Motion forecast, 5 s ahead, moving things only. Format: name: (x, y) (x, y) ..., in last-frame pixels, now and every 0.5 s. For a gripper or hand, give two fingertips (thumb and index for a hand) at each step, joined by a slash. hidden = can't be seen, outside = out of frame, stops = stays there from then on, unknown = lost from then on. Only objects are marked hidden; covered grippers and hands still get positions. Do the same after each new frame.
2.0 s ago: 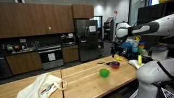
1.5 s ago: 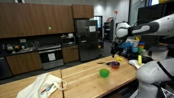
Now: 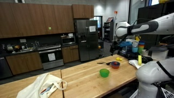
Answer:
gripper: (118, 55)/(112, 56) (113, 50)/(107, 51) (110, 53)/(104, 54) (110, 53)/(104, 55) (111, 53)/(104, 54) (111, 53)/(104, 54) (113, 52)/(107, 53) (116, 50)/(110, 50) (114, 50)/(108, 50) (112, 51)/(106, 52) (112, 51)/(106, 52)

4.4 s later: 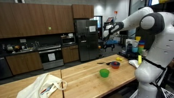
gripper: (112, 51)/(106, 52) (112, 51)/(106, 52) (112, 52)/(106, 52) (114, 53)/(108, 54) (109, 53)/(103, 54) (108, 53)/(102, 54) (108, 53)/(102, 54) (108, 54)/(102, 54) (109, 54)/(103, 54) (113, 53)/(107, 54) (115, 53)/(109, 54)

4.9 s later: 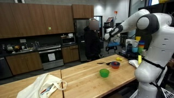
gripper: (115, 53)/(109, 54) (116, 53)/(110, 54) (117, 53)/(110, 54) (116, 53)/(110, 54) (115, 56)/(109, 57) (113, 57)/(108, 58) (113, 57)/(107, 58) (113, 57)/(107, 58) (117, 57)/(111, 59) (120, 58)/(115, 60) (120, 58)/(115, 60)

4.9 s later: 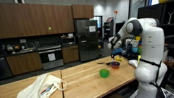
gripper: (120, 58)/(115, 60) (120, 58)/(115, 60) (120, 58)/(114, 60) (120, 58)/(114, 60) (120, 59)/(114, 60) (120, 59)/(114, 61) (121, 60)/(115, 61) (121, 60)/(115, 62) (121, 60)/(115, 63) (121, 61)/(115, 63) (121, 62)/(116, 65)

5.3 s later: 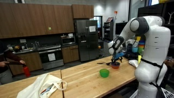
red water bottle: (26, 71) (17, 66) (7, 70) (1, 82) stops
hand on the right: (23, 63)/(24, 65) (12, 56)/(14, 57) (3, 56)/(5, 58) (0, 64)/(1, 66) (8, 67)/(9, 69) (27, 71)/(30, 72) (41, 64)/(42, 65) (56, 55)/(58, 55) (70, 47)/(71, 48) outside outside
hand on the left: (9, 62)/(6, 65) outside outside outside outside (10, 75)/(6, 78) outside outside outside outside outside
gripper: (121, 63)/(116, 65) (120, 61)/(114, 63) (118, 60)/(112, 62) (118, 60)/(112, 62) (118, 60)/(112, 62) (119, 61)/(114, 63) (120, 61)/(114, 64) stops

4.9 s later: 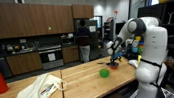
dark steel fridge door: (93, 40) (95, 41) (99, 41) (100, 41) (98, 41) (95, 40) (93, 40) stops
small white bottle: hidden hidden hidden hidden hidden hidden hidden hidden hidden (63, 41) (46, 41)
hand on the right: outside outside outside outside outside outside outside outside outside (63, 41)/(62, 43) (48, 43)/(46, 45)
hand on the left: outside (95, 35)/(95, 36) (101, 34)/(102, 35) (102, 34)/(103, 35) (99, 35)/(100, 36) (97, 35)/(98, 36) outside outside outside outside (44, 39)/(43, 38)
gripper: (120, 62)/(115, 65) (120, 62)/(114, 64) (119, 61)/(114, 64) (119, 63)/(114, 66) (119, 64)/(113, 67) (117, 63)/(112, 66) (116, 61)/(111, 64) (117, 62)/(111, 65) (117, 63)/(111, 65) stops

